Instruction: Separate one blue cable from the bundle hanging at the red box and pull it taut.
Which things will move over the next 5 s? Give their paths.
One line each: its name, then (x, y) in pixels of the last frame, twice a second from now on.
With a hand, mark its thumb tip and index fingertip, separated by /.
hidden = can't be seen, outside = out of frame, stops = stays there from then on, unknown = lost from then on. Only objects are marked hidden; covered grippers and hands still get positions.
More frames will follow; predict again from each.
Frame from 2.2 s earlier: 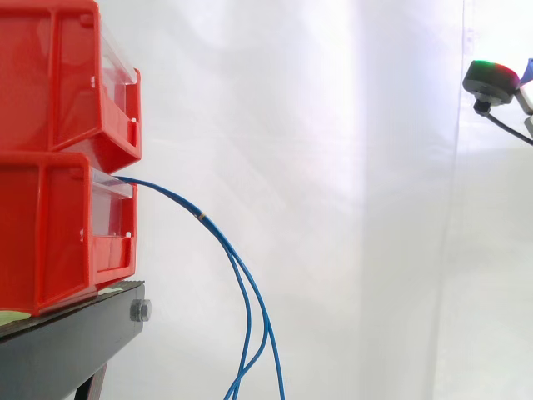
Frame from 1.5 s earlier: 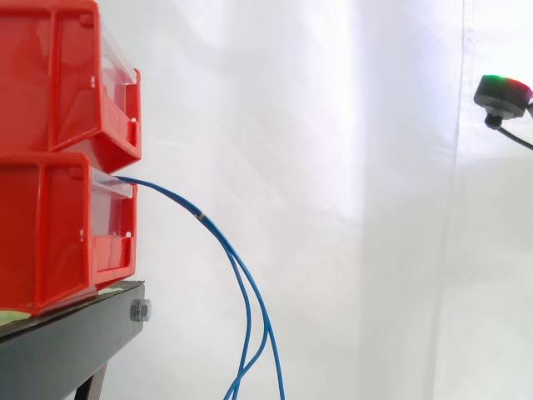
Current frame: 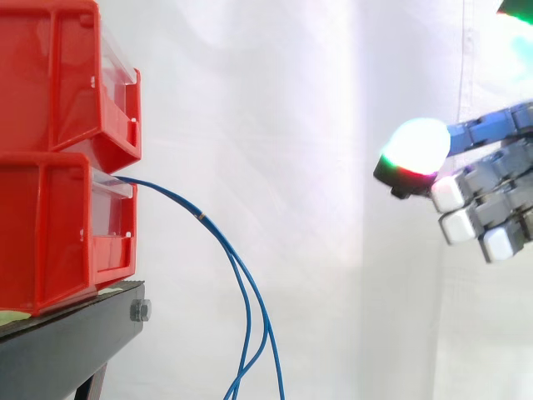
blue cable bundle: (232, 254) (232, 254) (232, 254) (232, 254) (232, 254) (233, 254) (238, 253) (241, 252) (242, 252) (242, 252) (246, 249)
five-fingered robot hand: (510, 38)/(401, 142) (431, 105)/(330, 202) (353, 173)/(259, 261) (323, 194)/(233, 280) (286, 220)/(194, 309) (271, 233)/(170, 324) (269, 219)/(164, 316) (269, 206)/(168, 297) (268, 199)/(176, 278) (269, 190)/(186, 260) (264, 189)/(187, 252)

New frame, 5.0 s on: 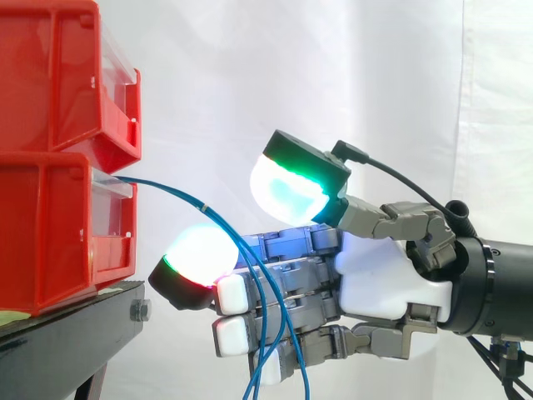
blue cable bundle: (246, 249) (257, 238) (268, 227) (273, 224) (273, 226) (273, 228) (267, 237) (263, 246) (263, 249) (264, 243) (275, 229)
five-fingered robot hand: (264, 189)/(187, 252) (261, 175)/(191, 236) (258, 161)/(196, 220) (255, 156)/(200, 215) (253, 157)/(204, 218) (252, 158)/(207, 222) (252, 170)/(206, 233) (254, 184)/(207, 246) (257, 199)/(210, 257) (256, 188)/(209, 242) (255, 175)/(209, 221)

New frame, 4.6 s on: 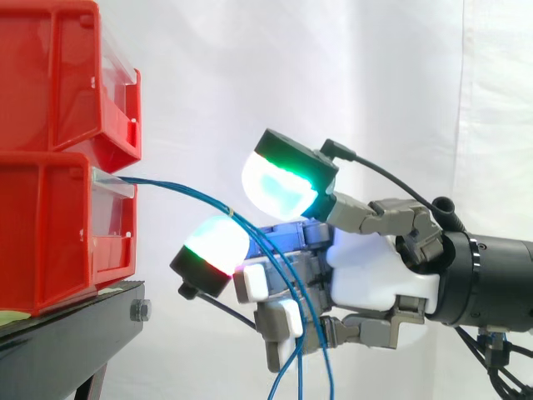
blue cable bundle: (264, 242) (277, 226) (286, 219) (293, 214) (298, 210) (301, 209) (300, 210) (296, 214) (301, 218) stops
five-fingered robot hand: (256, 184)/(208, 238) (254, 173)/(210, 216) (260, 171)/(219, 210) (268, 170)/(230, 207) (279, 172)/(242, 204) (276, 162)/(246, 204) (273, 163)/(246, 205) (281, 182)/(248, 211) (280, 170)/(253, 215) (276, 153)/(254, 216) (273, 149)/(253, 217)

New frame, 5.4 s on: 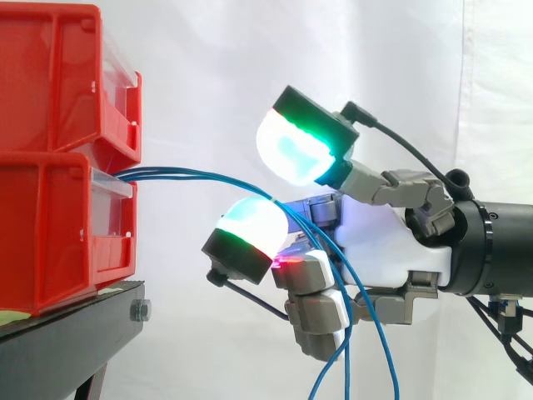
five-fingered robot hand: (271, 146)/(252, 218) (259, 176)/(252, 218) (268, 164)/(251, 217) (275, 172)/(251, 218) (272, 177)/(253, 218) (267, 171)/(257, 217) (268, 171)/(257, 217) (268, 171)/(257, 217) (267, 163)/(255, 216) (261, 145)/(251, 216) (260, 170)/(248, 216)

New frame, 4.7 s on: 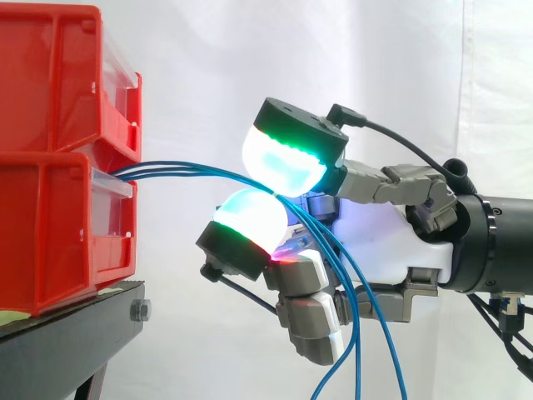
blue cable bundle: (304, 217) (301, 224) (301, 230) (299, 232) (297, 233) (294, 233) (289, 239) (288, 241) (281, 241) (277, 238) (279, 233)
five-fingered robot hand: (257, 162)/(249, 212) (262, 175)/(247, 218) (267, 179)/(249, 223) (267, 184)/(248, 226) (265, 181)/(247, 228) (262, 178)/(244, 230) (265, 197)/(239, 233) (269, 203)/(240, 233) (269, 209)/(237, 235) (272, 209)/(237, 233) (279, 206)/(240, 229)

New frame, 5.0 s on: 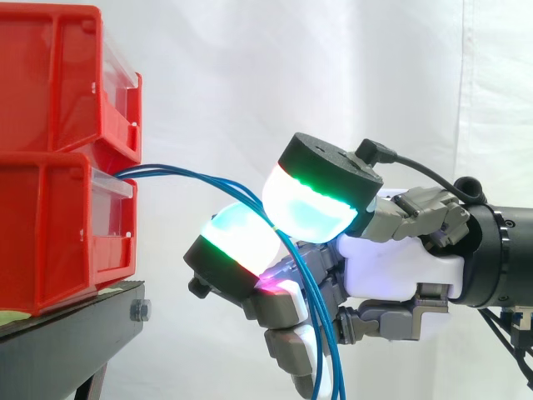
blue cable bundle: (279, 233) (281, 233) (278, 242) (277, 248) (277, 237) (278, 242) (274, 247) (270, 249) (271, 250) stops
five-fingered robot hand: (279, 206)/(240, 229) (269, 197)/(237, 230) (263, 206)/(231, 237) (272, 218)/(232, 241) (292, 235)/(241, 235) (298, 234)/(237, 238) (286, 240)/(231, 244) (273, 239)/(227, 246) (266, 215)/(228, 248) (265, 222)/(230, 251) (266, 226)/(232, 251)

